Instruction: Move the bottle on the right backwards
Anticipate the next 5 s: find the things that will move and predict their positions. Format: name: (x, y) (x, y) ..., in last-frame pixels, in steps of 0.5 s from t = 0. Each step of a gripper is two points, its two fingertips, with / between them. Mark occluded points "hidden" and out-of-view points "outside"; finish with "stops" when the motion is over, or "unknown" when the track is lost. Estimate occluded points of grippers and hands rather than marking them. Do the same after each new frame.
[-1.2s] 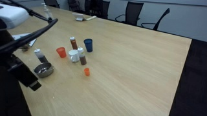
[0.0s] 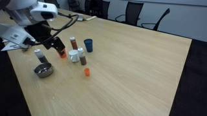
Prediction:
gripper: (63, 53)/(50, 48) (60, 54)/(47, 49) (68, 58)/(60, 50) (78, 53)/(72, 45) (77, 52)/(71, 45) (75, 52)/(73, 43) (77, 53)/(78, 43) (78, 53)/(82, 43) (79, 56)/(84, 47) (79, 58)/(83, 50) (80, 57)/(82, 52)

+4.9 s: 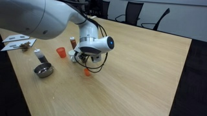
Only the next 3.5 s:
squeeze bottle with brown sauce and yellow label: (82, 55) (80, 54) (74, 52) (59, 60) (45, 67) (42, 76) (43, 84) (47, 85)
gripper: (80, 57)/(82, 52) (79, 55)/(81, 51) (73, 52)/(75, 48) (60, 52)/(61, 47) (46, 69)/(45, 63) (44, 78)/(41, 73) (45, 84)/(42, 80) (47, 85)/(44, 81)

